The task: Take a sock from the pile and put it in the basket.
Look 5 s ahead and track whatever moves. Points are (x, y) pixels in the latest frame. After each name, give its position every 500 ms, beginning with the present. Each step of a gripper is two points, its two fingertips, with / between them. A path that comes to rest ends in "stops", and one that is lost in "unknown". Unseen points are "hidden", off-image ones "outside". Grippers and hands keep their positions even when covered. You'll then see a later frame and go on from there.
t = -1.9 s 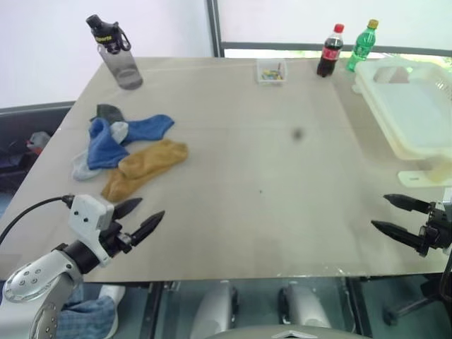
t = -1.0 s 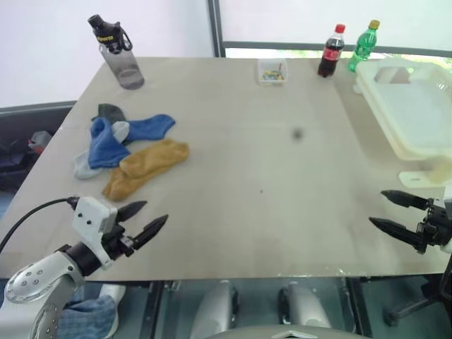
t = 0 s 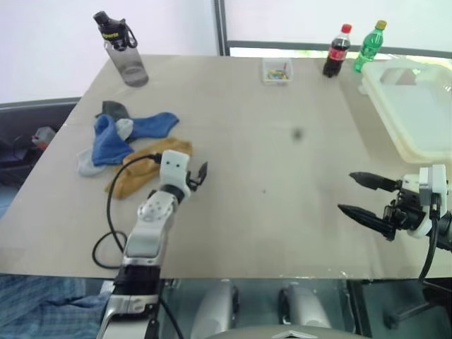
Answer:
mustard yellow sock: (158, 157) (158, 157) (161, 156) (174, 154) (189, 154) (213, 149) (242, 155) (264, 171) (271, 178) (272, 182) (274, 188)
mustard yellow sock: (139, 173) (139, 173) (142, 172) (154, 170) (170, 169) (191, 164) (195, 164) stops
left gripper: (181, 160)/(208, 162) (176, 152)/(202, 150) (183, 151)/(194, 150) (199, 149)/(203, 148) (213, 146)/(218, 146) (237, 139)/(241, 140) (265, 150)/(268, 152) (289, 173)/(291, 176) (282, 158)/(298, 168) (251, 158)/(272, 170) (249, 175)/(269, 189)
right gripper: (349, 174)/(337, 206) (349, 176)/(336, 206) (351, 176)/(337, 205) (353, 177)/(338, 205) (355, 177)/(339, 205) (355, 176)/(339, 204) (356, 175)/(339, 202) (355, 171)/(338, 199) (354, 172)/(336, 199) (344, 172)/(326, 198) (330, 172)/(311, 196)

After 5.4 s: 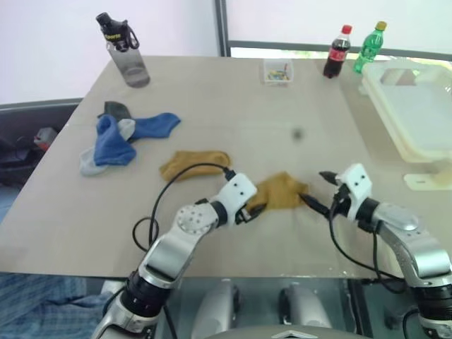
mustard yellow sock: (275, 193) (274, 199) (273, 202) (274, 201) (274, 201) (274, 201) (274, 201) (278, 202) stops
mustard yellow sock: (196, 164) (196, 164) (196, 164) (196, 164) (196, 164) (200, 162) (210, 155) (240, 148) (260, 138) (247, 149) (235, 158)
left gripper: (248, 189)/(267, 205) (244, 197)/(263, 212) (231, 190)/(251, 204) (211, 173)/(233, 185) (197, 160)/(219, 171) (208, 162)/(223, 169) (228, 157)/(232, 160) (254, 146)/(258, 149) (264, 123)/(267, 125) (237, 144)/(240, 146) (217, 157)/(220, 159)
right gripper: (319, 172)/(299, 194) (306, 200)/(296, 208) (310, 200)/(304, 208) (321, 186)/(313, 202) (330, 174)/(321, 197) (329, 171)/(320, 195) (327, 170)/(317, 193) (326, 168)/(314, 190) (329, 162)/(314, 181) (328, 160)/(313, 177) (324, 159)/(311, 178)

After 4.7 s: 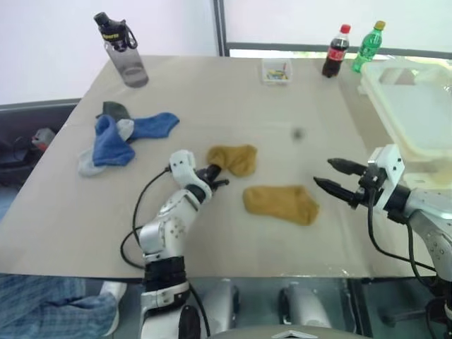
mustard yellow sock: (233, 159) (236, 157) (235, 157) (234, 155) (235, 155) (237, 155) (235, 155) (243, 159) (251, 164) stops
left gripper: (216, 165)/(220, 167) (217, 152)/(220, 154) (191, 166)/(211, 167) (178, 148)/(202, 153) (184, 149)/(207, 156) (190, 151)/(212, 158) (192, 154)/(214, 162) (191, 156)/(213, 165) (202, 153)/(220, 160) (208, 157)/(225, 161) (224, 157)/(227, 159)
right gripper: (327, 160)/(313, 177) (323, 159)/(309, 178) (296, 145)/(281, 161) (275, 157)/(261, 169) (268, 157)/(256, 167) (262, 158)/(252, 166) (260, 163)/(255, 168) (272, 166)/(268, 169) (280, 169)/(276, 172) stops

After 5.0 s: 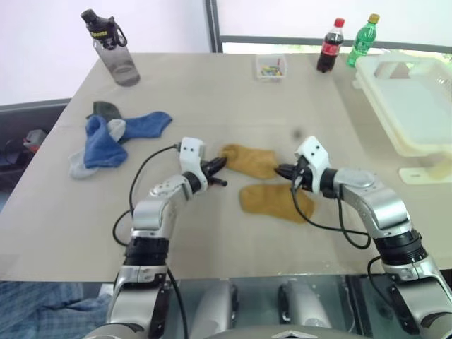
mustard yellow sock: (251, 161) (260, 161) (273, 196) (274, 198) (277, 199) (277, 199) (278, 198) (278, 198) (284, 194) (294, 194) (294, 194)
left gripper: (224, 157)/(227, 159) (230, 160)/(233, 163) (247, 196)/(249, 198) (244, 200)/(246, 202) (246, 200)/(249, 202) (248, 195)/(252, 197) (230, 189)/(232, 191) (258, 194)/(261, 196) (279, 186)/(280, 189) (285, 184)/(286, 185) (247, 188)/(249, 190)
right gripper: (278, 167)/(274, 169) (295, 163)/(291, 166) (304, 190)/(300, 194) (309, 194)/(305, 198) (317, 194)/(309, 206) (303, 188)/(294, 199) (296, 185)/(285, 196) stops

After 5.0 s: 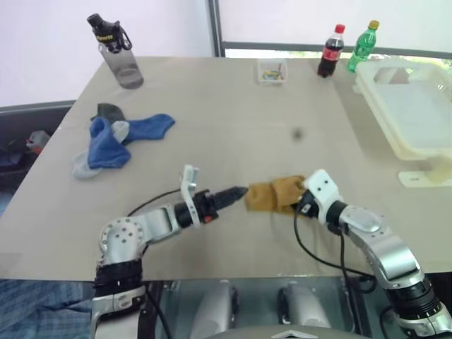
mustard yellow sock: (282, 200) (282, 200) (288, 197) (294, 196) (295, 196) (296, 196) (296, 196) (299, 197) (299, 196) (296, 196) (293, 197)
left gripper: (247, 188)/(249, 190) (259, 198)/(261, 201) (275, 182)/(277, 184) (287, 185)/(289, 188) (295, 187)/(297, 189) (298, 188)/(299, 190) (300, 189)/(302, 191) (300, 189)/(302, 191) (297, 183)/(298, 185) (279, 179)/(285, 188) (262, 175)/(272, 191)
right gripper: (295, 185)/(285, 196) (295, 186)/(285, 196) (294, 185)/(284, 196) (294, 184)/(284, 195) (302, 182)/(291, 194) (315, 178)/(303, 194) (327, 171)/(307, 195) (333, 159)/(311, 179) (309, 176)/(290, 198) (308, 177)/(288, 199) (306, 179)/(287, 201)

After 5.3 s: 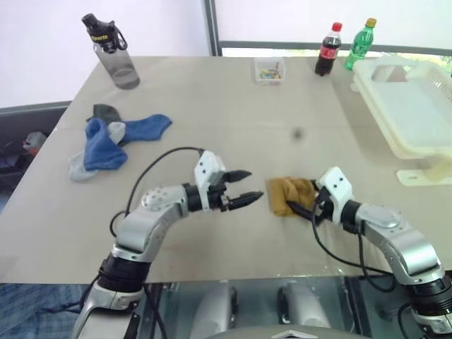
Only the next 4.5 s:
mustard yellow sock: (292, 197) (290, 197) (290, 198) (292, 198) (296, 197) (324, 171) (379, 135) (415, 121) (429, 124) (428, 123)
mustard yellow sock: (295, 196) (293, 196) (292, 196) (294, 197) (298, 196) (326, 170) (381, 133) (417, 119) (431, 122) (429, 122)
left gripper: (252, 173)/(264, 193) (239, 163)/(251, 187) (237, 164)/(249, 188) (237, 164)/(249, 189) (237, 164)/(249, 189) (237, 165)/(249, 189) (239, 162)/(252, 187) (243, 158)/(255, 184) stops
right gripper: (305, 180)/(286, 202) (301, 179)/(284, 202) (294, 190)/(285, 201) (293, 196)/(288, 200) (296, 196)/(292, 199) (323, 171)/(319, 173) (376, 134)/(372, 136) (413, 120)/(410, 122) (419, 121)/(415, 124) (424, 118)/(419, 122)

